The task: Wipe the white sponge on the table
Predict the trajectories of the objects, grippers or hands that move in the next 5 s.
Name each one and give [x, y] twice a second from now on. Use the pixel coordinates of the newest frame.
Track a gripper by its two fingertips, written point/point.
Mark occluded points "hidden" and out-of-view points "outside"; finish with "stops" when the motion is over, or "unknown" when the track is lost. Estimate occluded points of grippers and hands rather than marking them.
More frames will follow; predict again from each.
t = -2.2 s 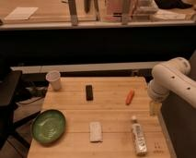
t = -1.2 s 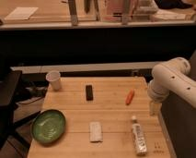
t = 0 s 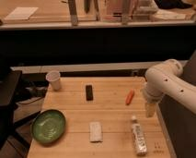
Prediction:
robot's right gripper: [147, 116]/[140, 94] [140, 118]/[131, 96] [131, 120]/[120, 99] [127, 123]/[114, 103] [125, 126]/[110, 107] [121, 129]/[105, 112] [117, 131]/[102, 115] [116, 132]/[99, 117] [114, 132]/[97, 119] [113, 132]/[96, 119] [112, 132]/[94, 120]

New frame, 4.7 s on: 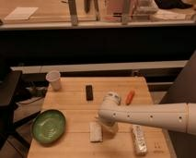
robot's right gripper: [113, 132]/[95, 120] [112, 132]/[93, 120] [110, 131]/[91, 121] [109, 130]/[90, 121] [109, 130]/[89, 122] [108, 129]/[89, 122] [108, 130]/[89, 123] [108, 130]/[88, 124] [108, 131]/[88, 125] [108, 131]/[88, 126] [108, 132]/[88, 127]

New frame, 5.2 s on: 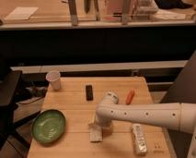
robot's right gripper: [109, 132]/[88, 127] [109, 132]/[88, 127] [108, 132]/[88, 127] [108, 132]/[87, 127] [107, 132]/[88, 127] [106, 132]/[87, 127] [102, 131]/[91, 128] [99, 127]/[98, 127] [101, 127]/[99, 127] stops

